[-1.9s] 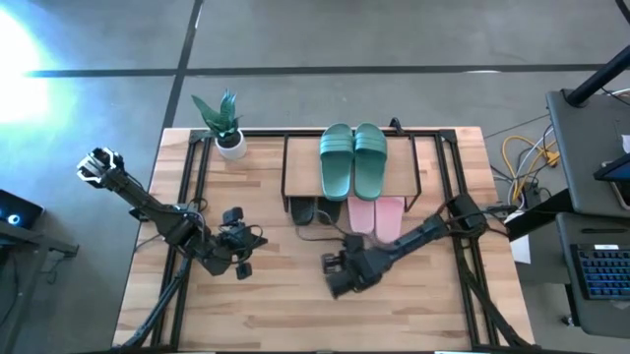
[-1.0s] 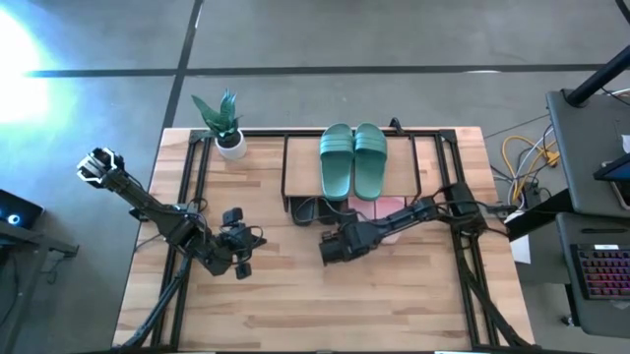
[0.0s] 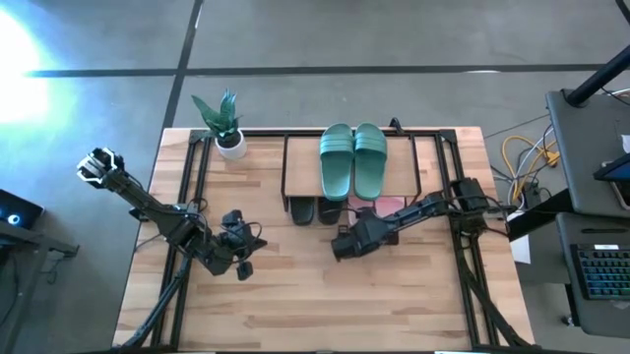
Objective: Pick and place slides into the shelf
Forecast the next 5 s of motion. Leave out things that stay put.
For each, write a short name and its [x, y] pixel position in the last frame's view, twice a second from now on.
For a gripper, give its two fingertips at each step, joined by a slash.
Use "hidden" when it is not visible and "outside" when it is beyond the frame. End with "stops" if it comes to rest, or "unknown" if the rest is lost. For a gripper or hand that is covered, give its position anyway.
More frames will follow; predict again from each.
green slide: [337, 161] [337, 161] [337, 161] [337, 161] [337, 161] [337, 161] [337, 161] [337, 161] [336, 160] [336, 156] [338, 145]
pink slide: [389, 210] [389, 210] [389, 210] [389, 208] [387, 199] stops
robot's left gripper: [267, 244]/[267, 244] [267, 244]/[267, 244] [267, 244]/[267, 244] [267, 244]/[267, 244] [267, 244]/[267, 244] [267, 244]/[267, 244] [282, 248]/[282, 248] [295, 235]/[295, 235] [340, 233]/[340, 233] [358, 223]/[358, 223] [358, 206]/[358, 206]
robot's right gripper: [365, 230]/[365, 230] [360, 224]/[360, 224] [374, 246]/[374, 246] [390, 247]/[390, 247] [386, 231]/[386, 231] [379, 240]/[379, 240] [372, 261]/[372, 261] [391, 249]/[391, 249] [398, 243]/[398, 243] [391, 242]/[391, 242] [389, 243]/[389, 243]

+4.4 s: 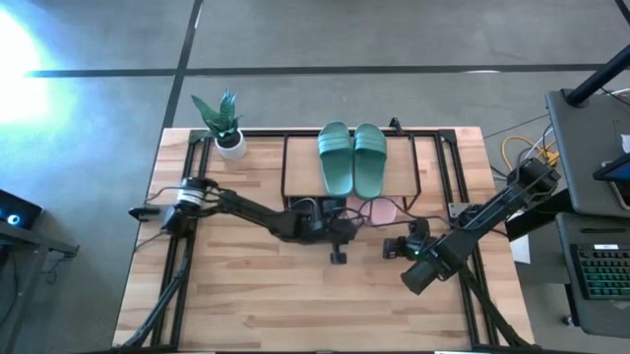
green slide: [336, 158] [338, 145] [338, 145] [338, 145] [337, 145] [337, 146] [340, 155] [338, 160] [337, 164] stops
robot's left gripper: [357, 227]/[357, 227] [359, 205]/[359, 205] [356, 215]/[356, 215] [308, 125]/[308, 125] [310, 94]/[310, 94] [304, 120]/[304, 120] [311, 135]/[311, 135] [300, 149]/[300, 149] [290, 123]/[290, 123] [268, 176]/[268, 176] [278, 187]/[278, 187]
robot's right gripper: [392, 241]/[392, 241] [389, 243]/[389, 243] [389, 243]/[389, 243] [387, 235]/[387, 235] [386, 231]/[386, 231] [387, 232]/[387, 232] [387, 232]/[387, 232] [393, 228]/[393, 229] [394, 231]/[394, 231] stops

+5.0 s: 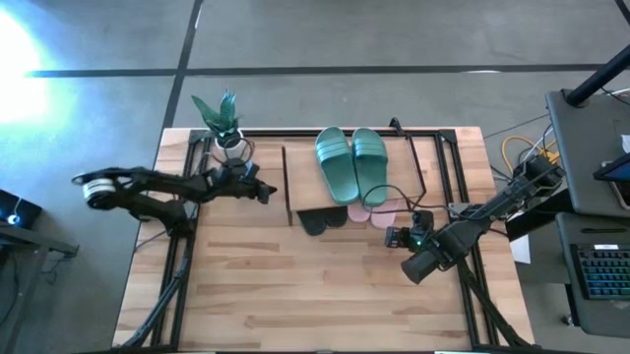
robot's left gripper: [277, 186]/[277, 186] [293, 188]/[293, 188] [289, 187]/[289, 187] [288, 211]/[288, 211] stops
robot's right gripper: [396, 233]/[396, 233] [396, 234]/[396, 234] [397, 238]/[397, 238] [351, 259]/[351, 259] [319, 253]/[319, 253] [311, 236]/[311, 236] [310, 230]/[310, 230] [332, 247]/[333, 247] [374, 242]/[374, 242] [389, 228]/[389, 228] [390, 223]/[390, 223]

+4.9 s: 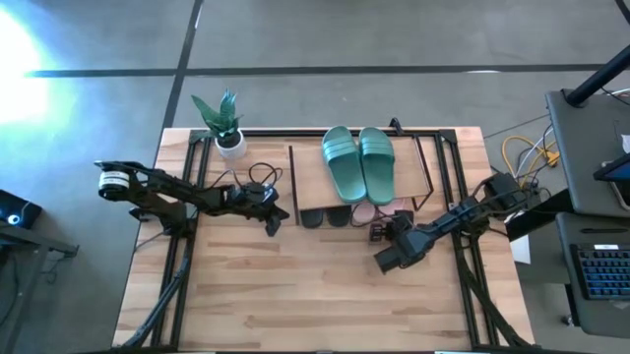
robot's left gripper: [290, 214]/[290, 214] [300, 228]/[300, 228] [266, 175]/[266, 175] [242, 179]/[242, 179] [228, 190]/[228, 190] [245, 205]/[245, 205] [241, 202]/[241, 202] [242, 202]/[242, 202] [242, 196]/[242, 196] stops
robot's right gripper: [390, 223]/[390, 223] [373, 250]/[373, 250] [378, 227]/[378, 227] [354, 225]/[354, 225] [378, 204]/[378, 204] [383, 221]/[383, 221] [392, 224]/[392, 224] [394, 215]/[394, 215] [388, 218]/[388, 218] [403, 216]/[403, 216] [406, 215]/[406, 215]

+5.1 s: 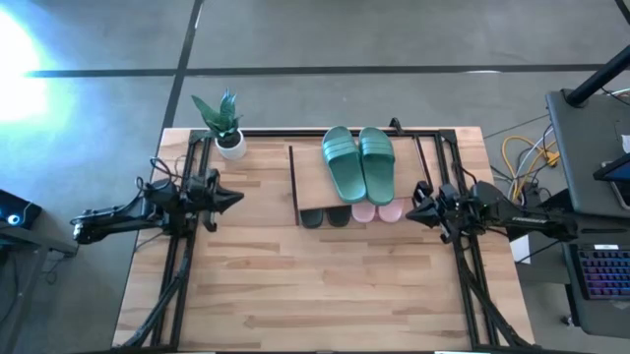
robot's left gripper: [244, 195]/[244, 195] [246, 202]/[246, 202] [247, 202]/[247, 202] [247, 202]/[247, 202] [247, 202]/[247, 202] [246, 201]/[246, 201] [247, 201]/[247, 201] [244, 198]/[244, 198] [236, 175]/[236, 175] [279, 182]/[279, 182] [310, 167]/[310, 167]
robot's right gripper: [406, 216]/[406, 215] [406, 223]/[406, 223] [404, 222]/[404, 222] [402, 217]/[402, 217] [402, 217]/[402, 217] [402, 217]/[402, 217] [402, 217]/[402, 217] [402, 217]/[402, 217] [409, 204]/[409, 204] [400, 201]/[400, 201] [374, 170]/[374, 170]

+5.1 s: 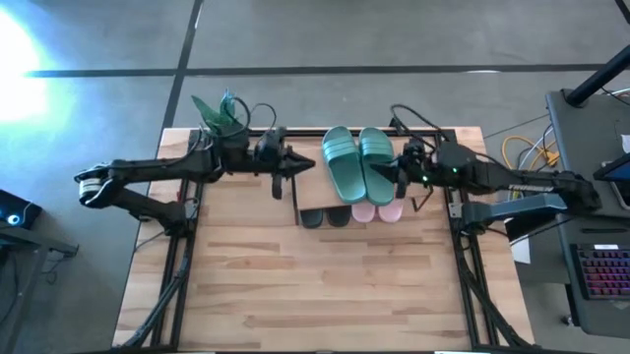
robot's left gripper: [311, 161]/[311, 161] [330, 163]/[330, 163] [346, 179]/[346, 179] [346, 189]/[346, 189] [346, 199]/[346, 199] [344, 203]/[344, 203] [344, 201]/[344, 201] [320, 187]/[320, 187] [301, 190]/[301, 190] [280, 177]/[280, 177] [291, 167]/[291, 167]
robot's right gripper: [370, 166]/[370, 166] [385, 180]/[385, 180] [387, 186]/[388, 186] [385, 184]/[385, 184] [385, 184]/[385, 184] [385, 183]/[385, 183] [401, 171]/[401, 171] [410, 170]/[410, 170] [444, 169]/[444, 169] [453, 181]/[453, 181] [445, 188]/[445, 188]

